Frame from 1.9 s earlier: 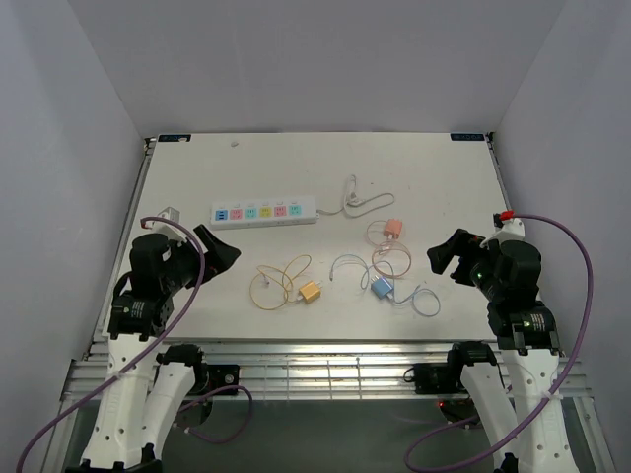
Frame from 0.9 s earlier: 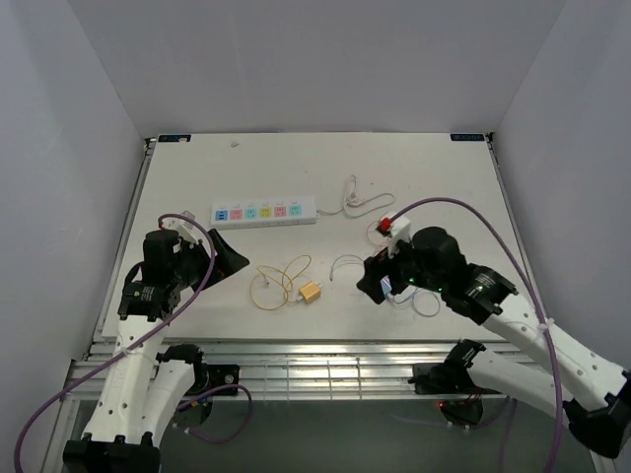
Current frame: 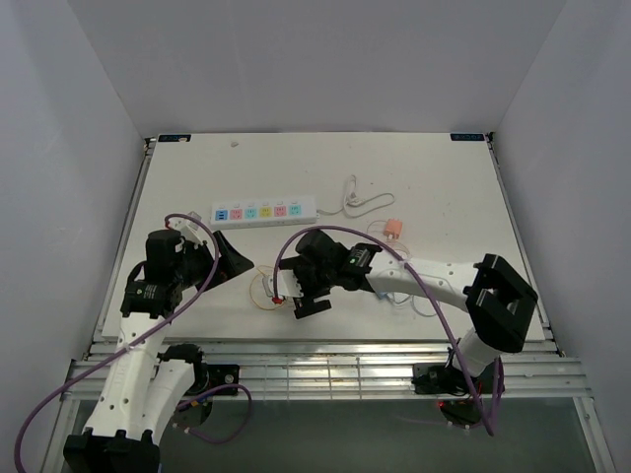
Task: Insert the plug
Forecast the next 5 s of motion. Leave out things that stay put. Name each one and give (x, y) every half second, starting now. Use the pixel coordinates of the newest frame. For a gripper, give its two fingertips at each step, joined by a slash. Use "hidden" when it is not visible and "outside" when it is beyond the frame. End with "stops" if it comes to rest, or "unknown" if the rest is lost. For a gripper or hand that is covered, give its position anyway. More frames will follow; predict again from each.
yellow charger plug: hidden hidden hidden hidden (309, 299) (325, 259) (339, 223) (319, 206) (312, 191) hidden hidden
robot's left gripper: (228, 275)/(252, 263) (230, 275)/(254, 263) (230, 275)/(254, 263) (230, 275)/(254, 263) (229, 276)/(253, 263) (226, 275)/(250, 261) (228, 275)/(251, 258) (220, 261)/(243, 241) (206, 224)/(227, 202) (203, 217)/(221, 196) (202, 227)/(220, 205)
robot's right gripper: (304, 306)/(293, 275) (307, 302)/(294, 274) (313, 306)/(300, 278) (308, 302)/(301, 289) (306, 310)/(303, 292) (314, 266)/(323, 251) (331, 220)/(348, 218) (306, 202)/(323, 201) (308, 180)/(324, 180) (302, 183)/(318, 181) (298, 187)/(314, 184)

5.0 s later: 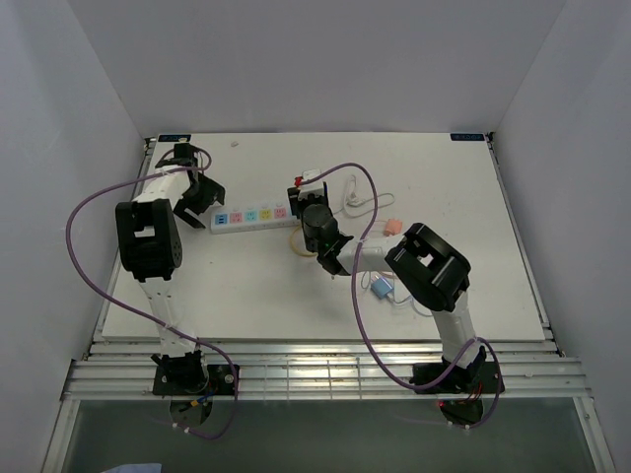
yellow charger plug: hidden hidden hidden hidden hidden hidden hidden (291, 181) (372, 118) hidden hidden
robot's left gripper: (202, 227)/(220, 205) (205, 235)/(220, 212) (225, 236)/(241, 214) (225, 237)/(243, 217) (226, 239)/(244, 217) (227, 238)/(245, 217) (227, 239)/(245, 217) (233, 235)/(253, 213) (240, 218)/(261, 194) (233, 224)/(256, 200) (225, 242)/(248, 220)
robot's right gripper: (298, 187)/(314, 184) (300, 184)/(316, 181) (308, 194)/(323, 191) (307, 195)/(323, 191) (290, 194)/(305, 188) (278, 197)/(292, 190) (282, 196)/(296, 190) (281, 189)/(295, 183) (402, 98)/(422, 98) (425, 111)/(446, 112) (316, 210)/(330, 206)

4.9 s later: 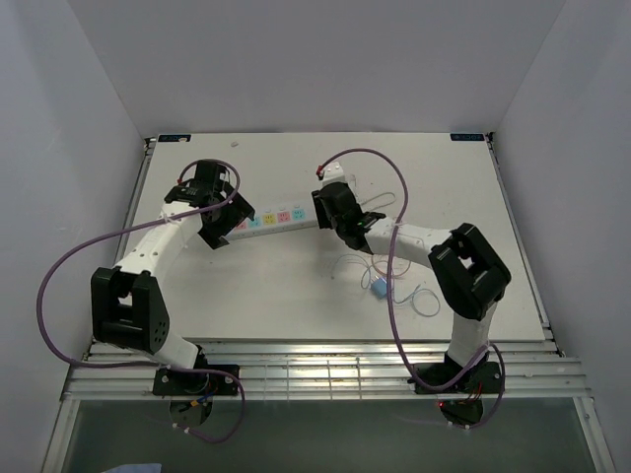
robot's left gripper: (226, 241)/(250, 219) (217, 245)/(239, 222) (215, 246)/(236, 225) (232, 247)/(254, 227) (276, 235)/(297, 221) (281, 237)/(303, 222) (267, 233)/(291, 218) (221, 243)/(244, 223) (215, 243)/(238, 222) stops
robot's right gripper: (323, 210)/(338, 206) (299, 193)/(313, 191) (286, 195)/(300, 191) (288, 199)/(302, 194) (286, 193)/(300, 191) (296, 198)/(309, 197) (292, 198)/(306, 196) (292, 194)/(306, 191) (289, 195)/(303, 191) stops

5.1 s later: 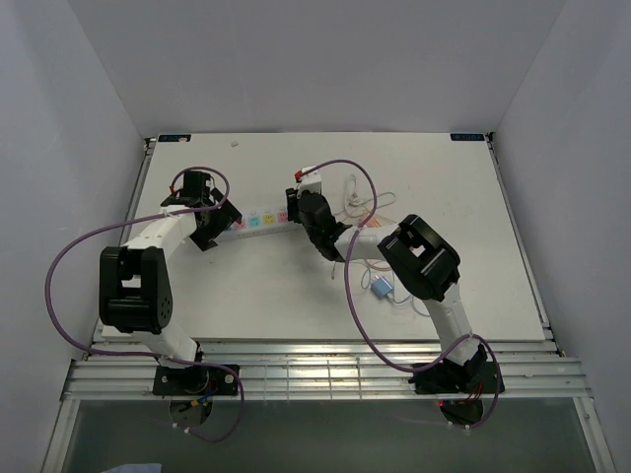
white power strip: (267, 220) (267, 220) (267, 221) (267, 232) (268, 236) (267, 238) (265, 241) (262, 244) (260, 245) stops
robot's right gripper: (290, 199)/(304, 196) (288, 199)/(302, 195) (288, 201)/(302, 197) (290, 211)/(304, 208) (291, 216)/(305, 214) (290, 223)/(305, 220) (290, 226)/(305, 223) (287, 234)/(302, 231) (285, 234)/(299, 232) (285, 236)/(300, 234) (280, 239)/(295, 236)

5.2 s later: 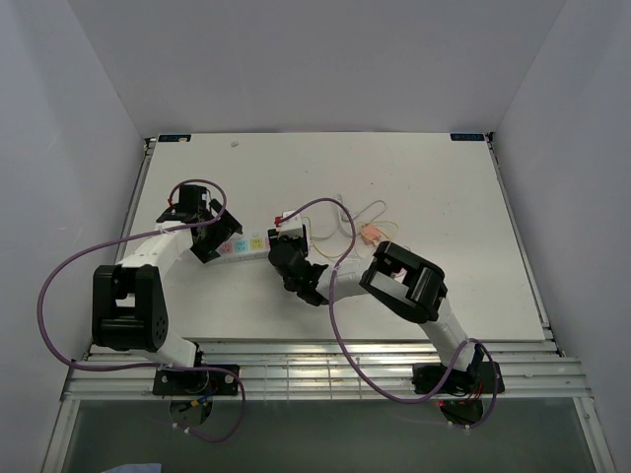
blue charger plug: hidden hidden (382, 288) (382, 288) (382, 288) hidden hidden (381, 288) (380, 286) (375, 280) (367, 257)
robot's left gripper: (218, 254)/(240, 232) (218, 254)/(240, 233) (218, 249)/(239, 227) (219, 246)/(240, 224) (218, 244)/(240, 222) (210, 232)/(233, 210) (220, 256)/(242, 235) (232, 255)/(256, 237) (239, 259)/(263, 241) (255, 259)/(280, 247) (304, 265)/(324, 265)
robot's right gripper: (280, 239)/(295, 236) (280, 239)/(295, 236) (282, 242)/(297, 239) (285, 248)/(309, 243) (291, 255)/(320, 247) (313, 265)/(343, 255) (360, 309)/(389, 308) (383, 297)/(410, 308) (398, 291)/(403, 294) (396, 262)/(397, 262) (376, 228)/(376, 228)

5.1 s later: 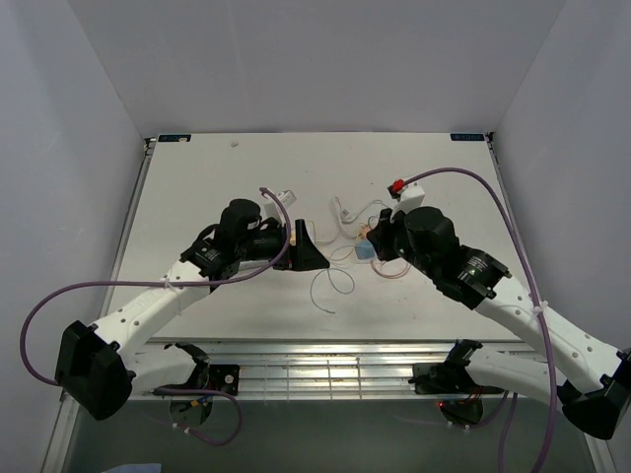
blue charger plug: (365, 250) (351, 264) (339, 281) (340, 290) (340, 289) (338, 284) (335, 274) hidden (267, 238) (262, 237) (260, 236)
robot's left gripper: (309, 262)/(329, 263) (328, 269)/(349, 280) (336, 270)/(348, 292) (346, 284)/(349, 293) (346, 281)/(350, 288) (343, 278)/(346, 285) (308, 242)/(318, 242) (267, 251)/(278, 250) (268, 226)/(276, 232) (266, 226)/(272, 233) (263, 237)/(268, 244)
robot's right gripper: (368, 234)/(368, 234) (349, 250)/(349, 250) (336, 261)/(336, 261) (330, 259)/(330, 258) (330, 265)/(339, 253) (346, 296)/(357, 272) (341, 283)/(357, 259) (342, 270)/(365, 250) (339, 273)/(360, 250) (339, 280)/(358, 258) (339, 282)/(357, 260)

